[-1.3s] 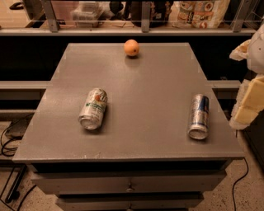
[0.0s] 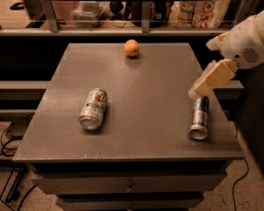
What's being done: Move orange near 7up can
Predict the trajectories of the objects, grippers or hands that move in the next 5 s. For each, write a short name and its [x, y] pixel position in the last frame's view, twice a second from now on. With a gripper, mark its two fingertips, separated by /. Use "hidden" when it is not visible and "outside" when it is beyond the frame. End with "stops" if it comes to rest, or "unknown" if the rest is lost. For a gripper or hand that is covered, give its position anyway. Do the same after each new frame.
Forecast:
robot gripper: [192, 95]/[208, 44] [177, 80]/[196, 38] [166, 74]/[187, 37] [152, 66]/[175, 35] [139, 59]/[162, 33] [132, 55]/[155, 33] [130, 56]/[152, 33] [122, 55]/[141, 35] [117, 51]/[133, 37] [117, 47]/[127, 40] [120, 47]/[126, 42]

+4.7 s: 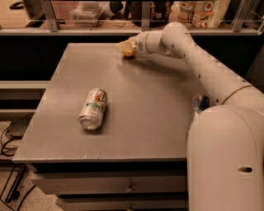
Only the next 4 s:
orange: [129, 49] [129, 49] [129, 48] [125, 49] [123, 51] [122, 62] [119, 75] [115, 87] [113, 96]
7up can: [93, 109] [93, 109] [93, 109] [93, 109] [93, 109] [93, 109] [93, 109] [89, 113] [82, 117]
robot gripper: [118, 47]/[125, 41] [119, 46]/[126, 41] [118, 46]/[125, 41] [114, 47]/[121, 41] [112, 49]/[119, 43] [110, 61]/[117, 54] [107, 75]/[114, 66] [102, 88]/[110, 78] [98, 96]/[107, 84]

